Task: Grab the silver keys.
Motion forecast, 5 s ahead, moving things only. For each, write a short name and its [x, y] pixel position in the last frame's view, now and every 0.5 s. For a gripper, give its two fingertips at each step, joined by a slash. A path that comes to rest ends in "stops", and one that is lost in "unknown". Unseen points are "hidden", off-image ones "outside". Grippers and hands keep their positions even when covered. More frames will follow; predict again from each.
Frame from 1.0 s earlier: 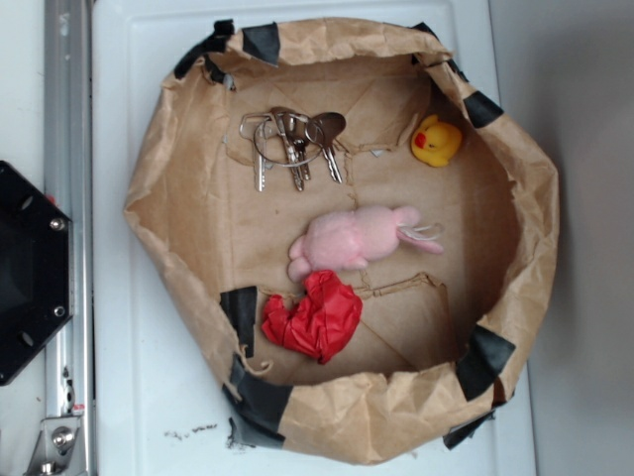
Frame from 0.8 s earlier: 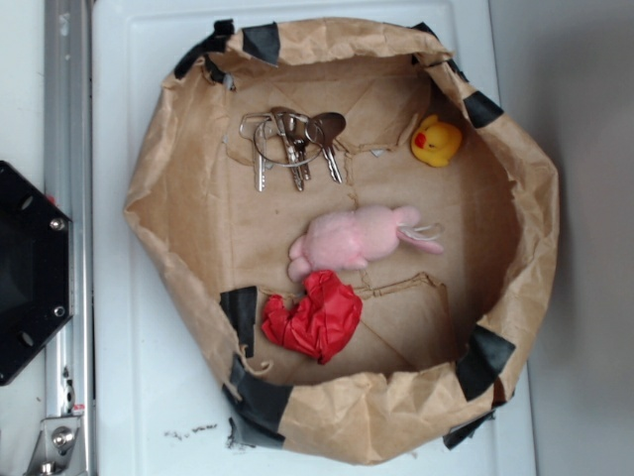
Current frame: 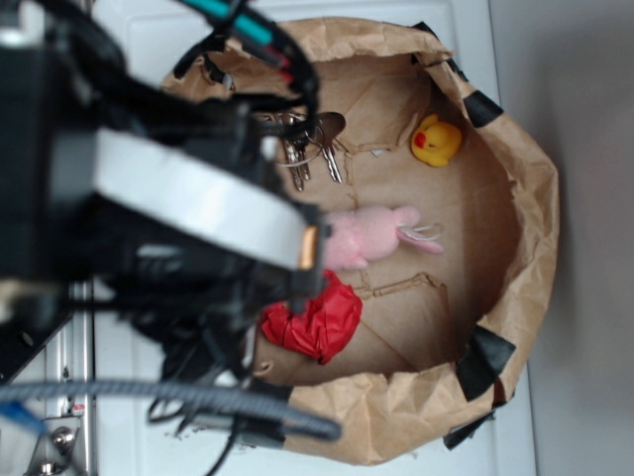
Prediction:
black robot gripper: [173, 238]/[272, 263] [223, 168]/[314, 191] [233, 152]/[322, 175] [295, 157]/[377, 178] [266, 137]/[347, 163] [261, 127]/[341, 154] [256, 117]/[335, 144] [256, 118]/[334, 142] [260, 125]/[333, 143] [278, 131]/[320, 141] [289, 135]/[313, 140]

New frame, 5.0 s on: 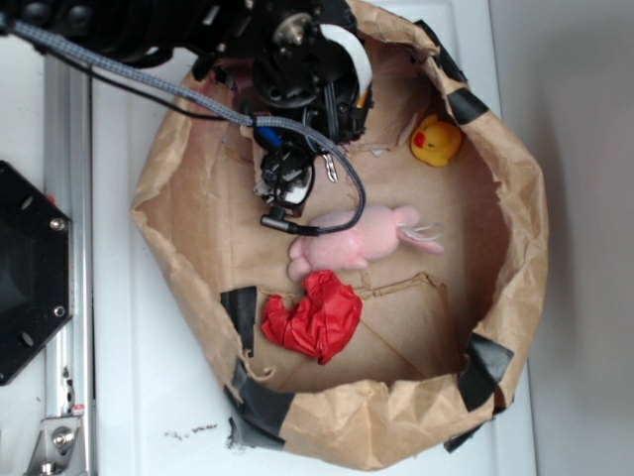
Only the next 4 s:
silver keys on a ring: [299, 143] [299, 142] [299, 141] [300, 141] [300, 141] [285, 127] [260, 105] hidden hidden
black robot gripper: [289, 135]/[313, 140] [289, 134]/[313, 139] [290, 130]/[313, 135] [291, 129]/[313, 134] [291, 128]/[314, 133] [273, 109]/[296, 116] [242, 77]/[266, 87] [271, 129]/[295, 138] [300, 180]/[325, 188]

